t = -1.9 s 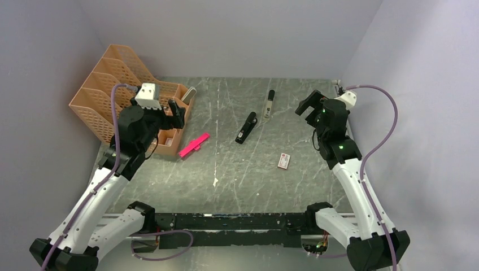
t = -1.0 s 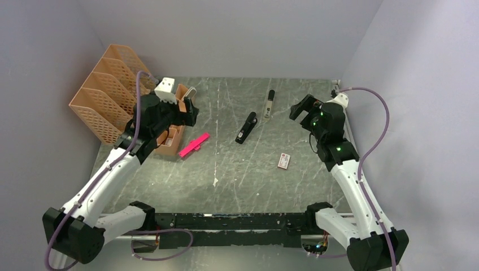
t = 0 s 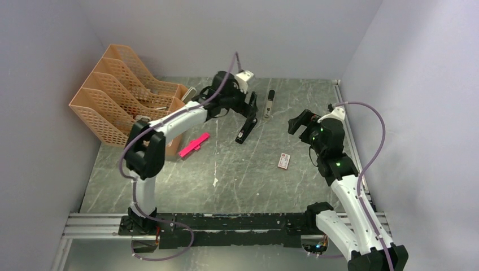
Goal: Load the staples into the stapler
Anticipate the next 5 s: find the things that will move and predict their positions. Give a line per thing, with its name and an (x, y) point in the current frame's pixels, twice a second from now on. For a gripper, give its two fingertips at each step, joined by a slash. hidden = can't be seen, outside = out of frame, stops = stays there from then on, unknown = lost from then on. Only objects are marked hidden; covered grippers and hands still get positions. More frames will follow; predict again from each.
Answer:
black stapler: (246, 128) (246, 128) (246, 128) (246, 128) (244, 129) (242, 130) (240, 131) (242, 141) (251, 148) (253, 151) (255, 152)
robot's left gripper: (245, 101)/(258, 110) (247, 109)/(258, 118) (249, 115)/(258, 122) (252, 116)/(258, 121) (251, 117)/(258, 124) (253, 119)/(257, 123) (244, 121)/(248, 124) (243, 129)/(247, 132) (252, 138)/(256, 141) (254, 139)/(257, 143) (258, 142)/(261, 146)
robot's right gripper: (290, 120)/(309, 128) (291, 122)/(310, 130) (290, 124)/(309, 131) (290, 125)/(309, 132) (290, 125)/(309, 132) (291, 125)/(310, 132) (291, 126)/(309, 136) (277, 126)/(289, 132) (267, 128)/(275, 132) (265, 131)/(271, 136) (263, 133)/(268, 137)

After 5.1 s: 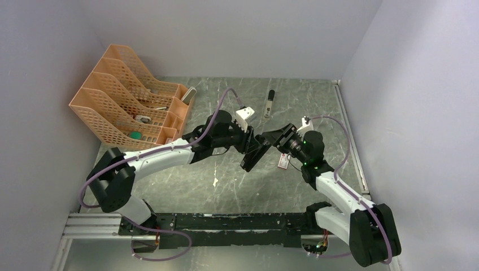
black stapler: (255, 153) (256, 153) (256, 153) (251, 153) (251, 146) (258, 142) (258, 144) (258, 144) (256, 145) (253, 154) (249, 149)
robot's left gripper: (258, 142)/(262, 146) (259, 142)/(263, 146) (251, 143)/(255, 147) (229, 158)/(232, 161) (221, 166)/(226, 170) (215, 163)/(225, 170) (234, 142)/(243, 156) (246, 144)/(253, 160) (251, 149)/(253, 153) (245, 154)/(245, 158) (245, 145)/(244, 150)
robot's right gripper: (263, 133)/(268, 137) (265, 134)/(266, 135) (268, 135)/(268, 136) (271, 130)/(271, 130) (277, 115)/(277, 115) (280, 111)/(281, 111) (277, 114)/(278, 114) (276, 115)/(276, 115) (277, 116)/(278, 116) (284, 113)/(291, 117) (289, 118)/(297, 122)

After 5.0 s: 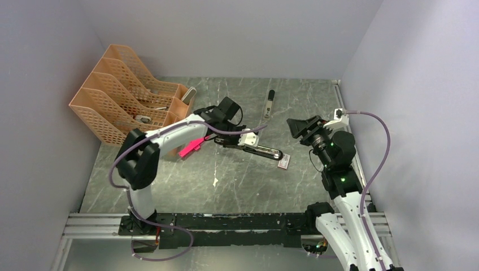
black stapler: (249, 148) (241, 153) (237, 156) (236, 157) (236, 157) (236, 157) (234, 158) (226, 166) (217, 174) (213, 175) (218, 161)
pink plastic stapler: (194, 146) (194, 146) (194, 146) (194, 146) (194, 146) (194, 146) (194, 146) (193, 146) (192, 146) (194, 144) (203, 137)
robot's left gripper: (244, 145)/(243, 149) (238, 149)/(237, 153) (234, 153)/(233, 157) (235, 151)/(233, 158) (240, 134)/(238, 143) (211, 114)/(222, 125) (198, 119)/(211, 126) (198, 121)/(211, 127) (196, 120)/(209, 127) (189, 117)/(202, 122) (189, 117)/(203, 122)
robot's right gripper: (289, 119)/(297, 122) (284, 125)/(292, 128) (281, 129)/(290, 132) (280, 133)/(289, 136) (275, 141)/(285, 142) (243, 152)/(255, 147) (242, 160)/(252, 152) (245, 161)/(249, 158) (231, 177)/(233, 175) (217, 181)/(218, 179) (223, 167)/(225, 165)

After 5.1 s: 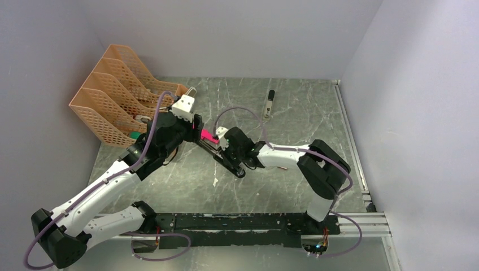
black stapler: (220, 156) (219, 141) (219, 141) (218, 142) stops
beige and black stapler: (269, 104) (269, 104) (269, 104) (269, 104) (269, 104) hidden hidden hidden hidden (260, 140) (260, 140)
pink plastic stapler: (206, 135) (212, 125) stops
robot's left gripper: (189, 117)/(203, 122) (190, 118)/(203, 123) (191, 118)/(204, 123) (191, 118)/(204, 123) (190, 118)/(204, 123) (188, 117)/(202, 122) (188, 117)/(202, 122) (188, 118)/(202, 122) (196, 122)/(210, 123) (202, 120)/(216, 120) (244, 129)/(258, 131)
robot's right gripper: (226, 162)/(228, 160) (225, 146)/(228, 144) (225, 147)/(227, 145) (223, 149)/(225, 147) (222, 142)/(229, 135) (257, 104)/(272, 105) (266, 108)/(279, 110) (269, 114)/(273, 115) (260, 141)/(265, 141) (258, 137)/(270, 139) (294, 138)/(304, 144)

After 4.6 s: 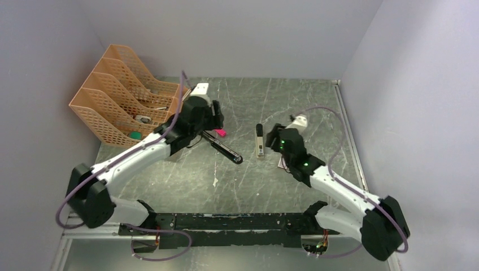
robot's left gripper: (210, 117)/(224, 117) (247, 133)/(261, 136) (256, 135)/(269, 138) (259, 137)/(264, 139) (253, 135)/(257, 138) (252, 129)/(256, 133) (252, 140)/(255, 144) (253, 139)/(256, 143) (254, 140)/(257, 143) (251, 143)/(254, 146) (227, 149)/(229, 151)
robot's right gripper: (268, 134)/(280, 137) (295, 137)/(305, 144) (295, 139)/(305, 145) (294, 140)/(303, 145) (289, 139)/(298, 145) (283, 121)/(290, 125) (268, 121)/(273, 125) (264, 124)/(267, 127) (265, 126)/(266, 127) (266, 130)/(266, 131) (280, 126)/(280, 127)

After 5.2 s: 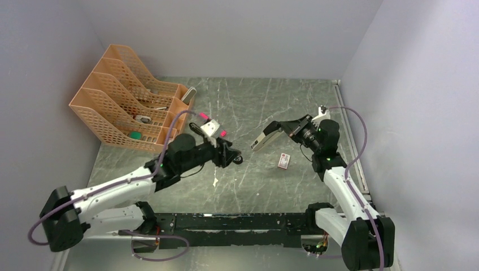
beige and black stapler: (266, 136) (265, 141) (262, 144) (258, 146) (254, 149) (253, 150) (254, 150) (254, 149) (245, 154) (235, 159) (231, 162)
robot's left gripper: (233, 143)/(241, 151) (262, 126)/(272, 141) (273, 134)/(275, 138) (248, 136)/(252, 141) (226, 160)/(230, 164) (216, 167)/(225, 174) (225, 145)/(238, 159) (239, 153)/(248, 168) (243, 157)/(245, 160) (226, 163)/(228, 167) (219, 166)/(221, 170)
robot's right gripper: (280, 123)/(281, 123) (277, 127)/(277, 127) (276, 129)/(276, 129) (275, 128)/(275, 128) (277, 126)/(277, 126) (282, 114)/(282, 114) (279, 116)/(280, 116) (275, 120)/(275, 121) (277, 122)/(278, 122) (288, 114)/(296, 117) (269, 123)/(277, 117)

